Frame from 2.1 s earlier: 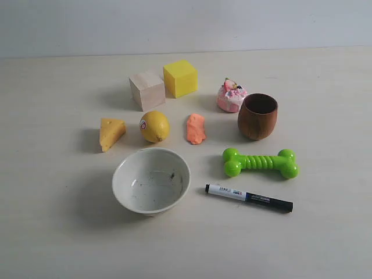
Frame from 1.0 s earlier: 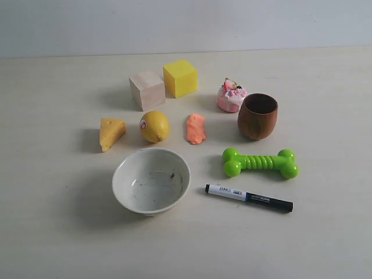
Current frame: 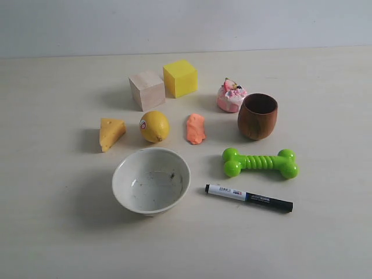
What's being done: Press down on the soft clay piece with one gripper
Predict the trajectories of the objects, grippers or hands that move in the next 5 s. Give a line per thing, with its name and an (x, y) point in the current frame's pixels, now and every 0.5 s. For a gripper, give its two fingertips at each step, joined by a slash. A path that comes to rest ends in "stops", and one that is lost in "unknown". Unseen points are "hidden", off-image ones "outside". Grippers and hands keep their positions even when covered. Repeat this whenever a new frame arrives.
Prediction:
robot's left gripper: outside outside (20, 20)/(20, 21) outside (120, 66)/(120, 66) (186, 68)/(186, 69) (187, 84)/(187, 85) (207, 110)/(207, 111) (207, 110)/(207, 111) (195, 118)/(195, 119) (196, 124)/(196, 125)

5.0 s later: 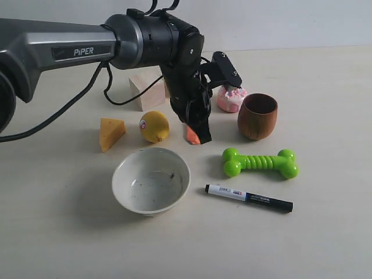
robot's left gripper: (196, 124)/(196, 125) (199, 120)/(199, 121) (197, 130)/(197, 131) (198, 134)/(198, 134) (198, 136)/(198, 137) (197, 137)/(197, 138) (197, 138)/(198, 138) (196, 134)/(199, 142) (196, 132)/(199, 141) (197, 130)/(200, 138) (197, 129)/(199, 135)

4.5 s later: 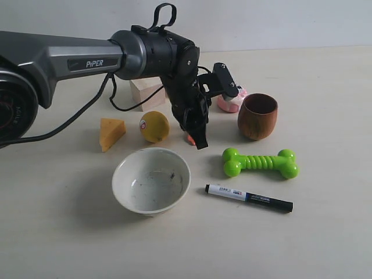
robot's left gripper: (197, 130)/(200, 138) (197, 129)/(199, 135) (196, 128)/(198, 133) (197, 125)/(201, 137) (200, 124)/(201, 127) (202, 118)/(202, 118) (193, 95)/(193, 95) outside outside stops

